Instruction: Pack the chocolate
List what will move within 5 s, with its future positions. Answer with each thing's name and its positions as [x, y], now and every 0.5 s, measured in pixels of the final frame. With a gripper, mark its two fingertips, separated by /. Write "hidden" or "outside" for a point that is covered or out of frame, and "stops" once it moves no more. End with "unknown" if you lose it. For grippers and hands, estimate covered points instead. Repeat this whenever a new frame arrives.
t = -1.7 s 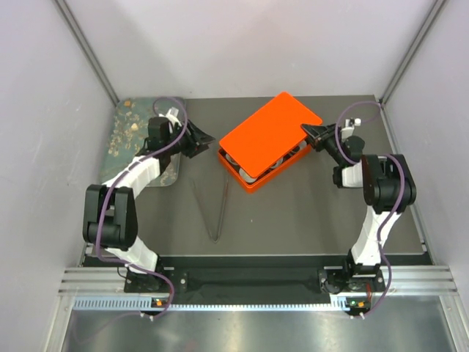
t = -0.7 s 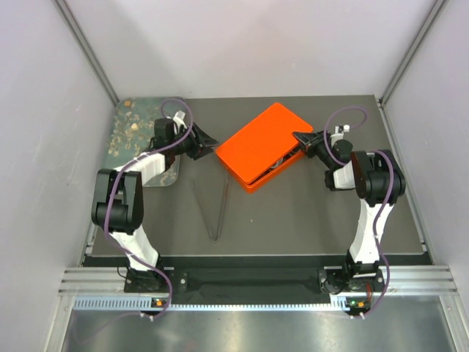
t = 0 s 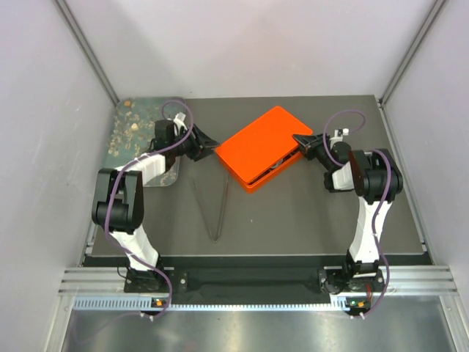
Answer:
robot's left gripper: [213, 151]/[219, 144] [214, 152]/[219, 145] [214, 154]/[219, 147] [215, 156]/[220, 149] [215, 154]/[220, 148] [218, 153]/[222, 147] [220, 154]/[225, 148] [222, 153]/[227, 148] [222, 155]/[227, 149] [214, 141]/[221, 136] [229, 126]/[234, 125]
robot's right gripper: [293, 135]/[293, 137] [293, 135]/[293, 137] [293, 135]/[293, 137] [292, 131]/[292, 133] [293, 133]/[293, 134] [296, 133]/[296, 135] [298, 138]/[298, 140] [306, 139]/[306, 143] [321, 142]/[320, 146] [329, 139]/[329, 145] [304, 149]/[312, 161]

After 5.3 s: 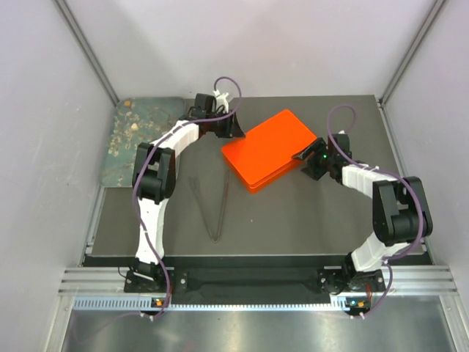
robot's left gripper: [239, 136]/[244, 136] [247, 137]/[249, 137] [246, 136]/[249, 136] [245, 135]/[249, 135] [236, 143]/[244, 142] [235, 145]/[241, 144] [237, 145]/[242, 144] [240, 145]/[244, 144] [235, 144]/[242, 142] [237, 139]/[244, 138] [248, 154]/[255, 153]
robot's right gripper: [294, 157]/[302, 168] [292, 155]/[299, 165] [297, 156]/[298, 158] [297, 151]/[298, 153] [297, 150]/[298, 152] [294, 150]/[299, 157] [293, 152]/[299, 159] [296, 154]/[299, 157] [296, 154]/[300, 158] [301, 156]/[309, 165] [306, 120]/[319, 125]

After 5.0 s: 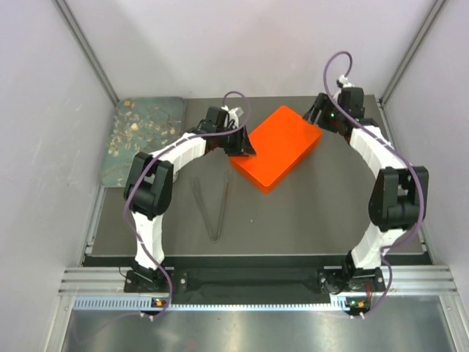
robot's left gripper: [249, 155]/[255, 154] [256, 148]/[262, 147] [258, 145]/[264, 144] [257, 142]/[264, 141] [241, 144]/[244, 143] [236, 167]/[236, 167] [240, 180]/[240, 180] [244, 179]/[244, 179] stops
robot's right gripper: [305, 118]/[320, 123] [302, 126]/[312, 128] [310, 130]/[311, 130] [312, 123]/[319, 128] [321, 110]/[332, 116] [314, 122]/[325, 128] [312, 123]/[323, 129] [309, 123]/[318, 129] [303, 123]/[312, 129] [306, 128]/[312, 132] [310, 131]/[315, 135]

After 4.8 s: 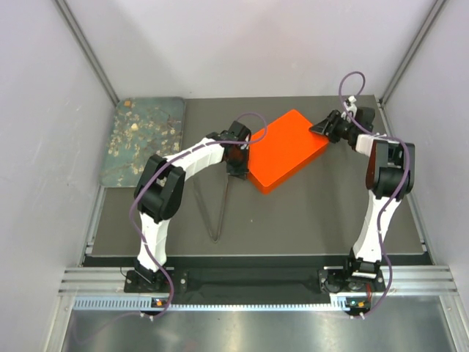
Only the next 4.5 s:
robot's left gripper: [246, 179]/[246, 179] [245, 173]/[245, 173] [245, 154]/[246, 154] [249, 148]/[249, 148] [245, 148]/[246, 148] [242, 148]/[243, 148] [240, 149]/[241, 148] [234, 133]/[237, 132] [208, 142]/[228, 146] [202, 170]/[220, 176]
robot's right gripper: [309, 131]/[315, 135] [311, 131]/[316, 134] [319, 126]/[330, 135] [306, 136]/[307, 137] [275, 144]/[276, 145] [263, 148]/[265, 150] [280, 116]/[282, 118] [287, 114]/[293, 120] [297, 147]/[319, 147] [313, 179]/[339, 179]

